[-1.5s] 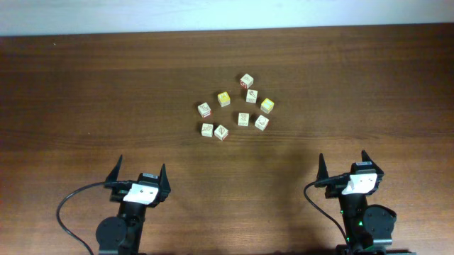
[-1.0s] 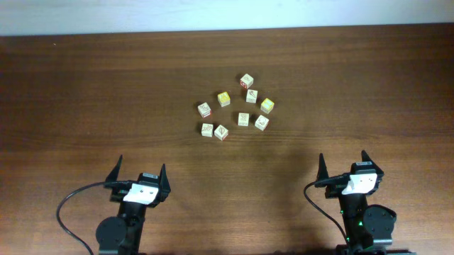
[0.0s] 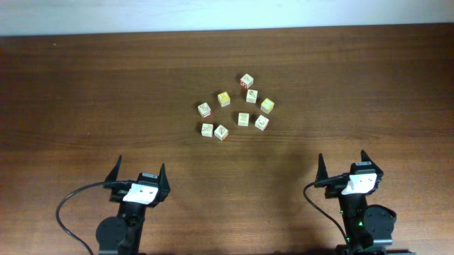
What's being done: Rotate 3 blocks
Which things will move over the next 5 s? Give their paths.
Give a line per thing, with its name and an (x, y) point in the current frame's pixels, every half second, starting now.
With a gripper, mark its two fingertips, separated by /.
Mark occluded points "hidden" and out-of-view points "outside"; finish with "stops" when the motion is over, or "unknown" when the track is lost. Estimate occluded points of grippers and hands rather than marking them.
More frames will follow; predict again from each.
wooden block with red side: (262, 123) (262, 123) (262, 123) (262, 123) hidden hidden hidden (268, 157) stops
pale wooden picture block: (243, 120) (243, 120) (243, 120) (243, 120) (243, 120) (243, 120) (243, 120) (243, 120) (243, 120) (246, 127) (249, 155)
robot's left gripper: (122, 156)/(161, 164) (103, 148)/(149, 151) (104, 87)/(150, 104) (159, 105)/(187, 118) (127, 92)/(162, 89) stops
robot's right gripper: (321, 155)/(359, 151) (319, 152)/(359, 141) (304, 110)/(337, 94) (262, 118)/(284, 115) (255, 110)/(274, 118) (260, 125)/(269, 128) (271, 150)/(275, 154) (250, 127)/(275, 133) (230, 113)/(253, 110) (241, 118)/(247, 117) (248, 158)/(254, 157)

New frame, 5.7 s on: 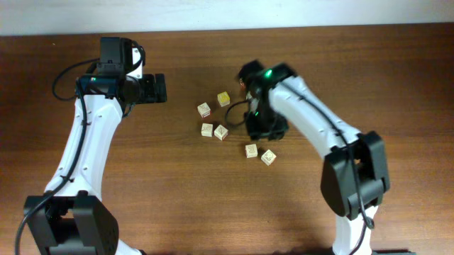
wooden block with red side: (268, 157) hidden hidden hidden hidden (262, 149) (262, 149) (262, 149) (263, 150) (264, 150) hidden
wooden block with red letter: (221, 132) (221, 132) (221, 132) (221, 132) (221, 132) (222, 134) (228, 141) (234, 149) (238, 154) stops
robot's right gripper: (252, 143)/(264, 142) (279, 166)/(279, 166) (265, 167)/(265, 167) (263, 162)/(263, 162) (252, 134)/(260, 133) (215, 123)/(231, 119) (215, 132)/(226, 122) (226, 142)/(233, 140) (231, 151)/(244, 150) (227, 144)/(227, 144) (229, 155)/(230, 155)

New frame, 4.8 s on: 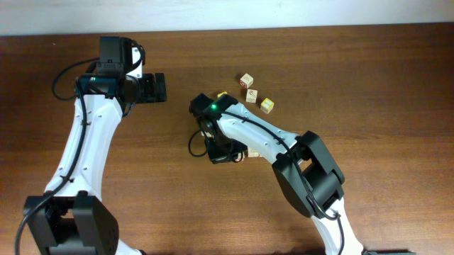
robot's left gripper: (127, 91)/(162, 88) (127, 91)/(162, 88) (127, 91)/(162, 88) (127, 91)/(162, 88) (127, 91)/(162, 88) (127, 91)/(162, 88) (127, 91)/(162, 88) (127, 91)/(163, 88) (210, 127)/(210, 127) (235, 143)/(235, 143) (237, 152)/(237, 152)
robot's right gripper: (227, 160)/(228, 160) (235, 150)/(235, 150) (236, 142)/(236, 142) (242, 159)/(243, 159) (243, 160)/(243, 160) (246, 161)/(246, 161) (245, 161)/(245, 161) (303, 110)/(303, 110) (290, 144)/(290, 144) (278, 145)/(278, 145) (278, 145)/(278, 145)

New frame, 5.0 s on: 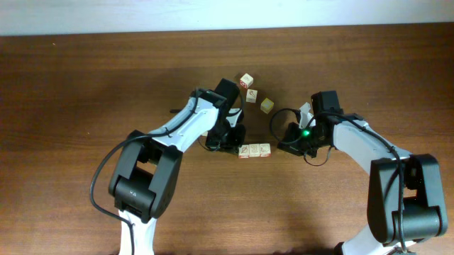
wooden block with red side: (265, 150) (268, 150) (262, 152) (255, 145) hidden hidden (241, 142) stops
pale wooden picture block: (255, 150) (258, 150) (253, 149) (245, 145) (241, 146) stops
wooden block with red letter: (244, 152) (248, 151) (242, 149) (236, 146) (238, 149) stops
robot's left gripper: (237, 152)/(237, 152) (242, 150)/(242, 150) (238, 148)/(238, 148) (232, 147)/(232, 147) (228, 146)/(228, 146) (232, 146)/(232, 146) (170, 86)/(170, 86) (156, 87)/(167, 86) (125, 80)/(165, 79) stops
robot's right gripper: (278, 145)/(278, 145) (275, 148)/(275, 148) (269, 150)/(269, 150) (262, 143)/(262, 143) (250, 138)/(250, 138) (240, 139)/(240, 139) (241, 140)/(241, 140) (249, 113)/(260, 110) (327, 114)/(374, 110) (326, 92)/(372, 90) (318, 135)/(357, 128)

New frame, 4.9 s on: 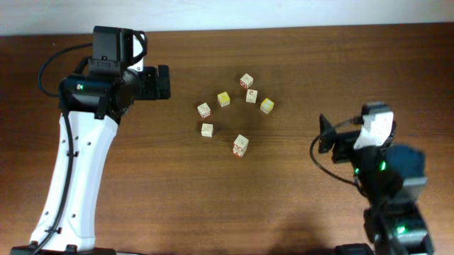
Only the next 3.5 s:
robot's left gripper: (124, 80)/(165, 79) (124, 80)/(165, 79) (124, 80)/(165, 79) (108, 111)/(150, 115) (113, 154)/(155, 160) (118, 157)/(157, 164) stops
robot's right gripper: (322, 119)/(363, 112) (313, 157)/(350, 151) stops

